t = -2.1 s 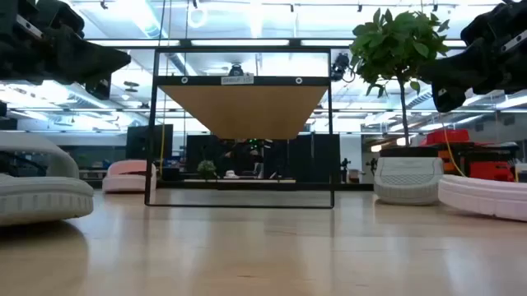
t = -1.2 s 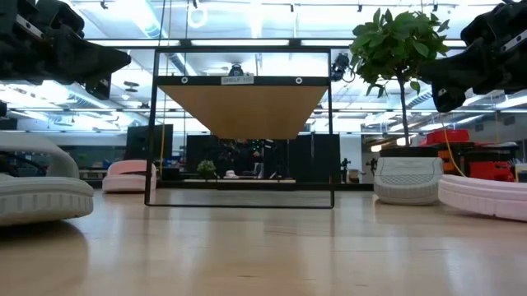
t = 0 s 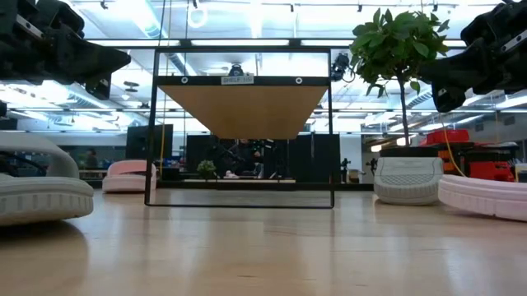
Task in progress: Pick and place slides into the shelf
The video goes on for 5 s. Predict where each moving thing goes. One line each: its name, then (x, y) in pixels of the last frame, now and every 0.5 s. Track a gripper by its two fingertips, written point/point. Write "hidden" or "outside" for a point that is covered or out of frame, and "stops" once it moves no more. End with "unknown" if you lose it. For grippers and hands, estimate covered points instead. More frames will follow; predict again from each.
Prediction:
robot's left gripper: (130, 64)/(129, 63) (131, 64)/(129, 63) (131, 65)/(129, 62) (131, 64)/(129, 63) (131, 65)/(129, 63) (131, 64)/(129, 62) (131, 64)/(130, 63) (131, 47)/(129, 44) (137, 32)/(133, 23) (143, 44)/(136, 30) (137, 57)/(131, 44)
robot's right gripper: (420, 69)/(419, 70) (420, 69)/(419, 70) (420, 69)/(419, 70) (420, 69)/(419, 70) (420, 69)/(419, 70) (420, 69)/(419, 70) (420, 69)/(419, 70) (419, 44)/(418, 46) (397, 33)/(392, 40) (413, 37)/(405, 53) (417, 78)/(417, 91)

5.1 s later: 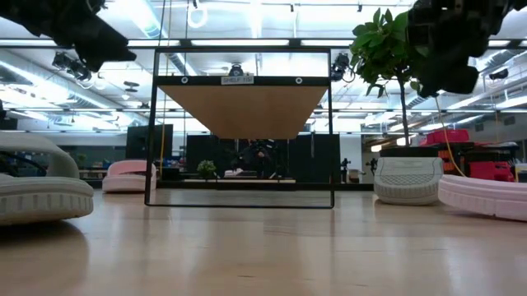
robot's left gripper: (135, 62)/(129, 49) (131, 60)/(126, 42) (119, 79)/(114, 55) (136, 46)/(131, 18) (141, 35)/(134, 8) (143, 36)/(134, 10) (144, 35)/(133, 11) (147, 37)/(135, 15) stops
robot's right gripper: (421, 84)/(422, 96) (429, 91)/(431, 103) (429, 91)/(431, 102) (451, 95)/(452, 106) (502, 93)/(503, 107) outside outside outside outside outside outside

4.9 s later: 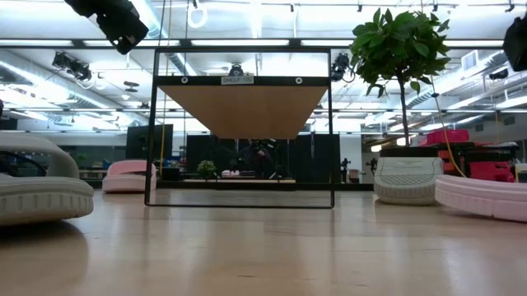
pink slide sandal: (500, 198) (500, 197) (502, 186) (473, 8) (391, 1) (330, 31) (311, 55) (295, 55) (273, 48) (268, 55) (268, 54)
robot's left gripper: (148, 36)/(135, 15) (148, 36)/(135, 15) (148, 36)/(135, 15) (148, 36)/(135, 15) (148, 36)/(134, 16) (160, 41)/(149, 26) (180, 25)/(179, 12) (163, 35)/(163, 22) (162, 35)/(161, 23) (159, 42)/(158, 30) (159, 42)/(158, 31)
robot's right gripper: outside outside outside outside outside (338, 36)/(337, 37) (320, 55)/(319, 56) (298, 43)/(298, 45) (291, 50)/(291, 52) (288, 57)/(288, 59) (289, 58)/(288, 60)

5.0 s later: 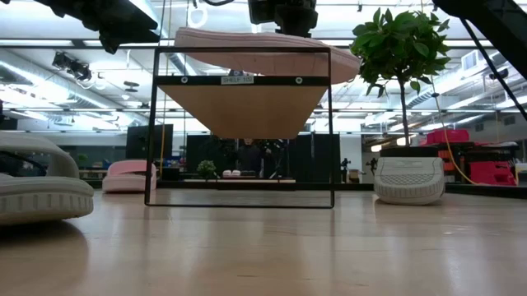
pink slide sandal: (268, 54) (268, 54) (273, 74) (273, 72) (270, 71) stops
robot's left gripper: (159, 42)/(158, 31) (159, 42)/(158, 30) (158, 45)/(157, 34) (158, 46)/(156, 35) (157, 46)/(156, 36) (156, 49)/(155, 39) (156, 50)/(154, 39) (156, 50)/(154, 40) (155, 51)/(154, 40) (154, 54)/(152, 43) (156, 60)/(159, 54)
robot's right gripper: (288, 58)/(288, 60) (288, 57)/(288, 60) (294, 78)/(294, 81) (292, 73)/(291, 75) (291, 69)/(290, 76) (285, 63)/(283, 79) (284, 58)/(283, 81) (284, 56)/(283, 83) (284, 57)/(283, 84) (289, 37)/(289, 65) outside/(319, 13)

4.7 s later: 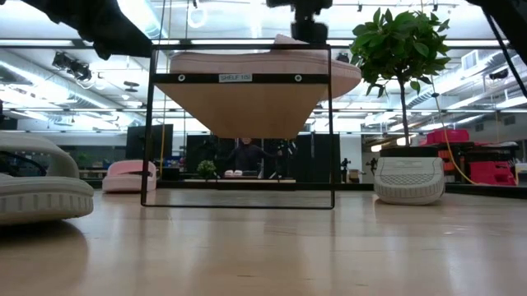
pink slide sandal: (129, 177) (129, 177) (129, 177) (129, 177) (129, 177) (129, 178) (129, 178) (126, 168) (126, 145) (144, 72) (168, 7)
robot's left gripper: (153, 58)/(153, 50) (153, 55)/(159, 52) (147, 91)/(153, 91) (140, 139)/(143, 143) (131, 146)/(136, 147) (127, 160)/(132, 160) (127, 180)/(133, 179) (125, 178)/(125, 178) (122, 145)/(123, 145) (149, 72)/(149, 72) outside
robot's right gripper: (302, 17)/(301, 47) outside outside outside outside outside outside outside outside outside outside

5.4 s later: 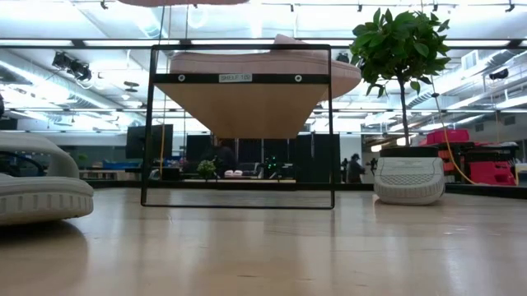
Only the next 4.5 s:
pink slide sandal: (183, 0) (202, 3) (220, 6) (235, 8) (245, 11) (254, 15) (255, 17) stops
robot's left gripper: outside outside outside outside outside (268, 2)/(268, 2) (267, 4)/(266, 5) (266, 7)/(265, 7) stops
robot's right gripper: outside outside/(396, 3) outside/(395, 17) outside outside outside outside outside outside/(363, 6) outside/(339, 1)

